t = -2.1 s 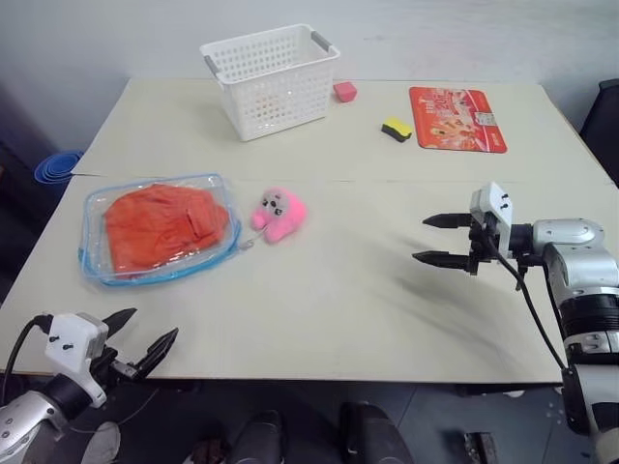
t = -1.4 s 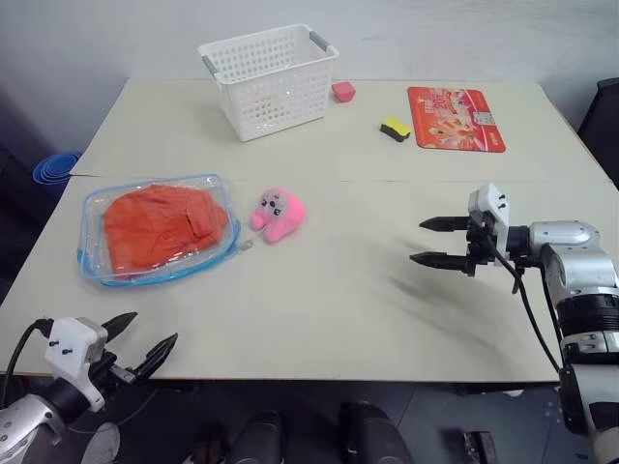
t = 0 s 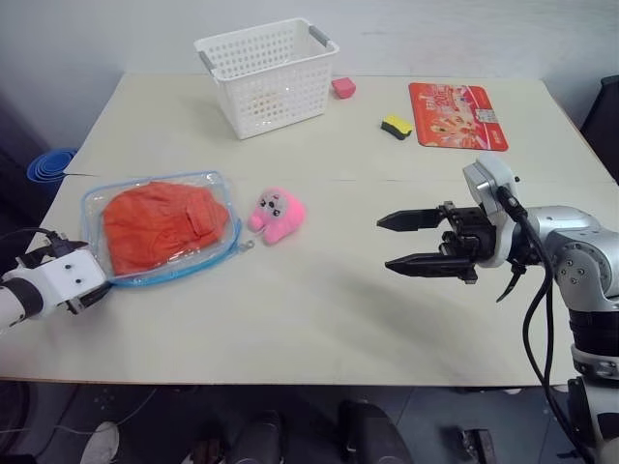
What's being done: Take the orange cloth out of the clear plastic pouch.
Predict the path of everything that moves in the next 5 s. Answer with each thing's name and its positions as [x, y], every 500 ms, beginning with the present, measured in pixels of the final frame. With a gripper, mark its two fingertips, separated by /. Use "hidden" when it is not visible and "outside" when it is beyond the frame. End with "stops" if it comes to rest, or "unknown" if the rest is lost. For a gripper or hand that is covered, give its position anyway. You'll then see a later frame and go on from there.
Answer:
clear plastic pouch with blue trim: [160, 228] [167, 222] [226, 217] [295, 216] [353, 230] [351, 229] [351, 229] [347, 230] [339, 235] stops
orange cloth: [161, 224] [168, 219] [224, 214] [292, 214] [351, 226] [349, 225] [349, 225] [345, 227] [337, 233] stops
pink plush keychain toy: [279, 215] [280, 215] [332, 221] [398, 237] [460, 267] [457, 266] [457, 267] [445, 276] [378, 299] [364, 313] [361, 319]
left gripper: [95, 257]/[118, 278] [120, 267]/[127, 272] [184, 258]/[187, 262] [256, 254]/[255, 258] [302, 259]/[302, 271] [295, 240]/[297, 282] [279, 228]/[284, 277] [284, 231]/[294, 278] [294, 228]/[305, 275] [306, 241]/[318, 284] [338, 275]/[345, 313]
right gripper: [376, 223]/[384, 264] [377, 226]/[384, 267] [395, 230]/[399, 269] [416, 238]/[415, 278] [448, 253]/[438, 292] [475, 245]/[452, 275] [485, 257]/[458, 273] [469, 278]/[455, 282] [400, 293]/[397, 304] [370, 302]/[371, 332] [393, 264]/[393, 311]

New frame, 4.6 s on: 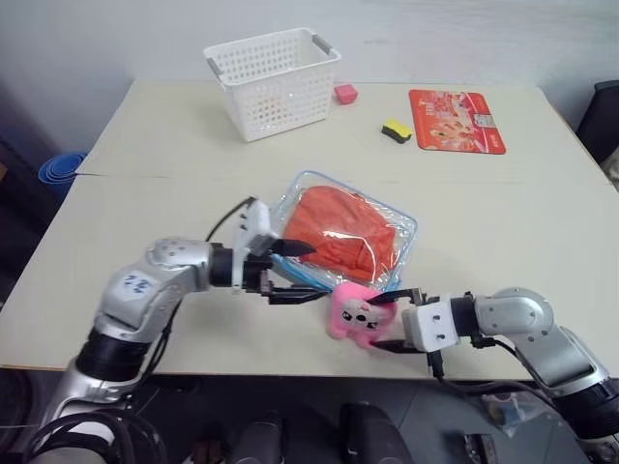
clear plastic pouch with blue trim: [340, 235] [340, 235] [338, 234] [337, 232] [335, 230] [339, 234] [341, 240] [343, 243] [346, 245] [350, 246] [357, 246]
orange cloth: [339, 233] [339, 233] [336, 232] [336, 229] [335, 226] [338, 229] [338, 235] [339, 238] [342, 239] [346, 240] [350, 239]
pink plush keychain toy: [362, 314] [361, 321] [358, 324] [354, 318] [350, 311] [300, 291] [237, 284] [221, 287] [233, 296] [241, 298] [244, 293]
left gripper: [316, 250]/[329, 292] [343, 281]/[349, 318] [357, 304]/[359, 330] [353, 304]/[355, 320] [349, 303]/[350, 309] [299, 286]/[300, 290] [237, 278]/[239, 283] [230, 274]/[232, 289] [264, 262]/[264, 300] [294, 256]/[293, 304] [313, 258]/[314, 294]
right gripper: [366, 301]/[369, 343] [399, 255]/[399, 303] [404, 238]/[405, 282] [393, 256]/[394, 283] [381, 274]/[383, 283] [394, 266]/[397, 272] [408, 257]/[410, 262] [415, 254]/[414, 269] [414, 255]/[407, 287] [414, 265]/[401, 307] [415, 285]/[397, 325]

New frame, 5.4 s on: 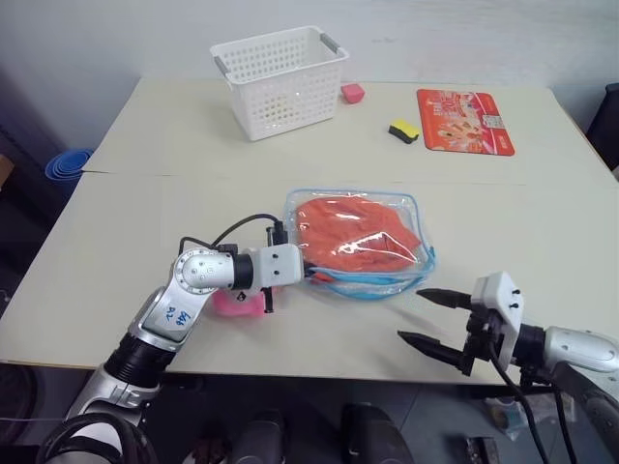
clear plastic pouch with blue trim: [359, 244] [356, 242] [353, 240] [349, 239] [351, 238] [354, 239] [355, 236] [354, 227] [342, 223] [338, 229] [358, 247]
orange cloth: [352, 238] [350, 235] [347, 235] [342, 234] [342, 233] [346, 235] [352, 250] [360, 283] [418, 272] [489, 226] [493, 228]
pink plush keychain toy: [246, 289] [251, 289] [256, 290] [258, 290] [262, 289] [270, 289] [274, 287] [279, 283] [275, 283] [272, 295] [273, 301]
left gripper: [317, 267]/[316, 273] [318, 258]/[317, 264] [318, 257]/[318, 262] [321, 254]/[321, 260] [327, 253]/[327, 258] [327, 245]/[328, 250] [322, 237]/[324, 243] [310, 235]/[313, 240] [301, 235]/[304, 241] [306, 251]/[308, 257] [314, 258]/[319, 278]
right gripper: [415, 292]/[397, 332] [402, 278]/[381, 309] [389, 257]/[365, 279] [371, 243]/[346, 268] [350, 237]/[331, 262] [344, 240]/[335, 253] [348, 261]/[345, 265] [356, 296]/[353, 299] [419, 283]/[417, 287] [486, 237]/[483, 240] [491, 238]/[477, 253]

